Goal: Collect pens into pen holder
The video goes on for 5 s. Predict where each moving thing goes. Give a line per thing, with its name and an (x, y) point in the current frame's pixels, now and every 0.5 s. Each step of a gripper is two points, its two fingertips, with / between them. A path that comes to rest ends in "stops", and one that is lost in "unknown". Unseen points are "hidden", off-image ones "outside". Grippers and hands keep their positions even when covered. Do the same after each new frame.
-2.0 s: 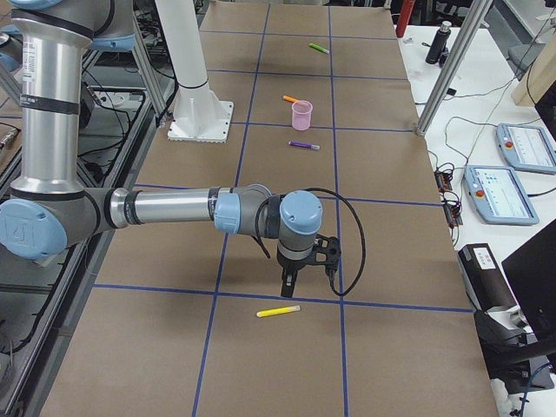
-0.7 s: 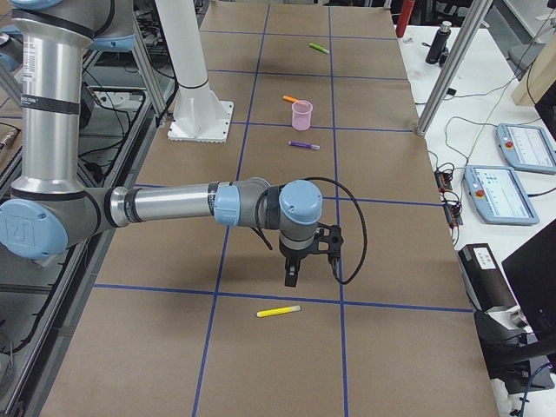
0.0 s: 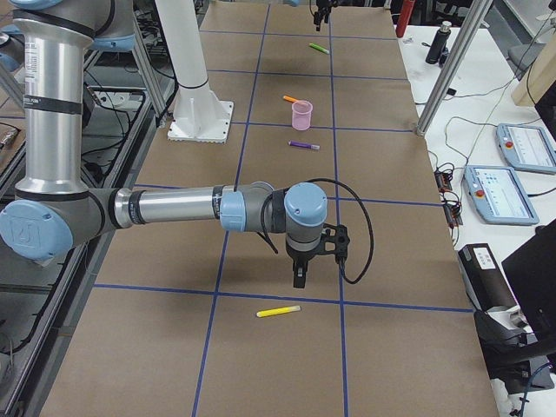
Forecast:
green pen: (319, 48) (319, 48) (319, 48) (319, 48) (319, 48) (319, 48) (319, 48) (319, 48) (318, 48) (328, 41) (337, 34)
robot's left gripper: (324, 27)/(316, 34) (327, 36)/(320, 44) (326, 45)/(318, 52) (323, 48)/(316, 55) (322, 49)/(315, 55) (322, 51)/(316, 56) (321, 52)/(316, 56) (321, 53)/(317, 56) (320, 54)/(319, 55) (329, 47)/(328, 48) (340, 39)/(339, 41)
robot's right gripper: (301, 250)/(299, 281) (304, 255)/(303, 286) (303, 256)/(303, 287) (302, 259)/(301, 290) (301, 257)/(301, 288) (301, 256)/(302, 286) (302, 255)/(303, 285) (302, 255)/(303, 285) (303, 255)/(304, 285) (306, 257)/(308, 287) (305, 282)/(310, 312)

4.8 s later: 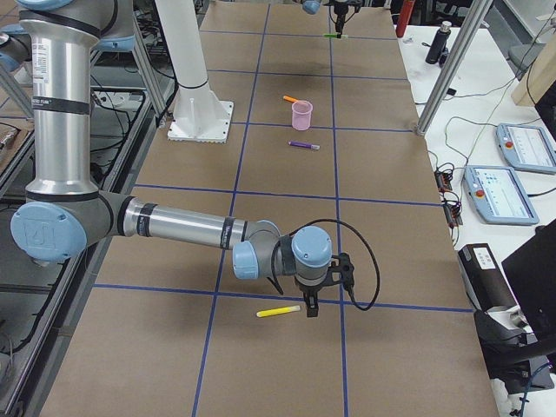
yellow pen: (278, 311) (278, 311) (278, 311) (278, 311) (278, 311) (278, 311) (279, 310) (288, 302) (305, 289) (315, 281) (323, 275)
green pen: (335, 36) (341, 32) (342, 31) (342, 31) (342, 30) (343, 30) (343, 30) (346, 30) (351, 30) (345, 44) (335, 63)
robot's left gripper: (337, 41)/(336, 42) (343, 36)/(343, 37) (345, 35)/(345, 36) (344, 35)/(344, 36) (345, 35)/(344, 36) (345, 35)/(345, 36) (345, 35)/(345, 36) (349, 34)/(349, 35) (356, 31)/(356, 32) (348, 49)/(348, 49) (329, 73)/(329, 74)
robot's right gripper: (307, 276)/(310, 307) (301, 285)/(307, 313) (295, 290)/(301, 317) (290, 294)/(296, 319) (290, 299)/(294, 315) (291, 299)/(295, 313) (292, 305)/(293, 309) (297, 295)/(299, 299) (318, 283)/(319, 287) (336, 274)/(337, 279) (347, 265)/(348, 269)

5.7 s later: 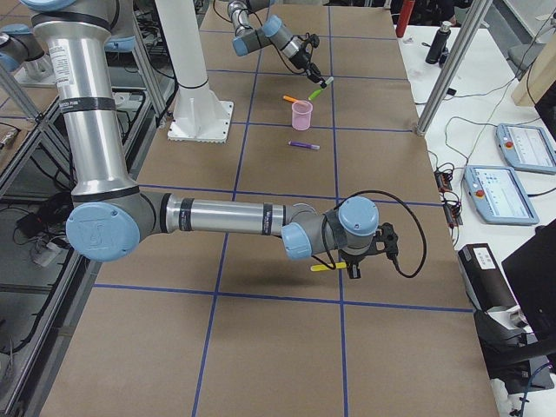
yellow pen: (334, 266) (333, 266) (334, 264) (339, 259) (346, 241) (355, 214) (364, 186) (366, 166) (359, 154) (352, 143) (344, 137)
green pen: (321, 89) (317, 93) (312, 99) (306, 108) (303, 113) (302, 114) (302, 116) (301, 116) hidden hidden hidden
robot's left gripper: (324, 88)/(324, 89) (321, 93)/(321, 95) (316, 98)/(315, 99) (313, 100)/(312, 102) (312, 95)/(307, 103) (322, 87)/(318, 95) (327, 79)/(322, 88) (326, 78)/(319, 88) (324, 80)/(317, 90) (318, 89)/(310, 98) (310, 96)/(302, 104)
robot's right gripper: (349, 261)/(350, 266) (349, 261)/(350, 266) (349, 262)/(349, 267) (353, 258)/(354, 262) (365, 229)/(366, 233) (374, 187)/(374, 192) (380, 172)/(381, 176) (383, 156)/(384, 160) (372, 139)/(373, 143) (361, 132)/(364, 136) (351, 126)/(354, 129)

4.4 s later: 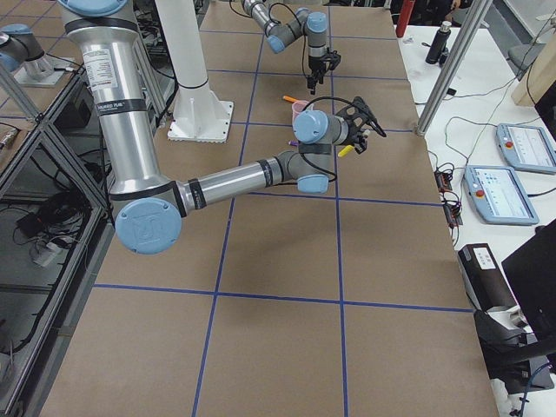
yellow pen: (354, 144) (345, 138) (342, 135) (340, 133) (340, 132) (339, 131) (338, 128) (336, 123) (327, 106) (320, 93) (313, 98)
orange pen: (295, 101) (295, 101) (295, 101) (295, 101) (295, 101) (297, 99) (300, 96) (304, 91) (314, 77) (323, 64) (326, 59)
robot's left gripper: (319, 87)/(312, 97) (311, 95)/(303, 104) (305, 98)/(298, 106) (304, 100)/(298, 106) (301, 103)/(297, 108) (300, 104)/(296, 108) (299, 105)/(297, 107) (308, 95)/(307, 97) (318, 83)/(317, 85) (328, 65)/(328, 67) (334, 57)/(333, 58)
robot's right gripper: (363, 134)/(365, 137) (353, 127)/(355, 130) (348, 124)/(350, 128) (346, 120)/(348, 123) (346, 119)/(348, 122) (346, 119)/(348, 122) (346, 119)/(348, 122) (343, 111)/(346, 114) (335, 93)/(337, 96) (327, 81)/(329, 84) (318, 82)/(319, 85)

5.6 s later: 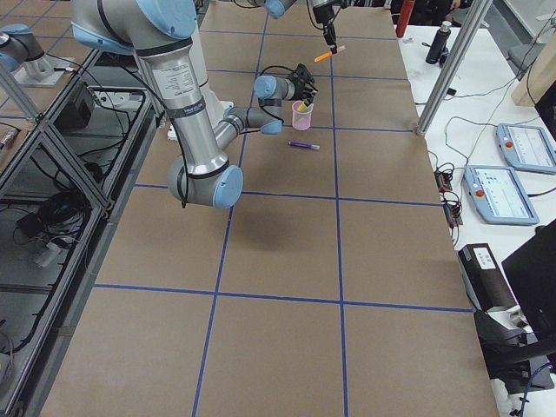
yellow pen: (307, 104) (305, 108) (303, 112) (302, 115) hidden hidden hidden hidden hidden hidden hidden
orange pen: (329, 54) (335, 51) (340, 48) (339, 51) (330, 60) (321, 69) hidden hidden hidden hidden hidden
robot's left gripper: (334, 55)/(334, 56) (334, 55)/(334, 56) (345, 47)/(345, 49) (345, 49)/(345, 50) (333, 61)/(333, 62) (324, 69)/(323, 71) (317, 81)/(316, 83) (314, 88)/(313, 90) (313, 94)/(312, 96) (312, 94)/(311, 98) (312, 88)/(307, 99)
robot's right gripper: (312, 92)/(314, 95) (310, 88)/(317, 98) (311, 87)/(320, 103) (316, 104)/(321, 121) (311, 120)/(308, 137) (305, 132)/(302, 147) stops

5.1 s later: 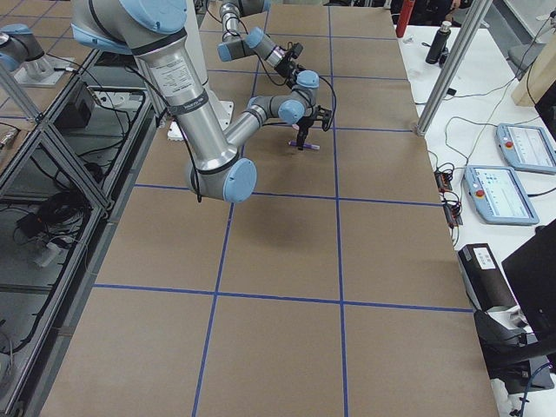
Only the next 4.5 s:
purple pen: (304, 145) (304, 145) (304, 145) (304, 145) (304, 145) (304, 145) (304, 144) (310, 132) (318, 114) (326, 97)
robot's left gripper: (312, 88)/(307, 98) (310, 79)/(305, 89) (309, 74)/(302, 84) (308, 71)/(302, 81) (308, 71)/(302, 80) (308, 71)/(302, 80) (308, 71)/(302, 81) (308, 71)/(302, 80) (314, 67)/(308, 77) (324, 56)/(319, 66)
robot's right gripper: (305, 135)/(300, 150) (310, 135)/(305, 150) (313, 135)/(308, 149) (315, 136)/(311, 148) (315, 138)/(310, 150) (314, 140)/(310, 150) (312, 145)/(311, 148) (313, 143)/(312, 145) (317, 127)/(317, 130) (333, 95)/(333, 99)

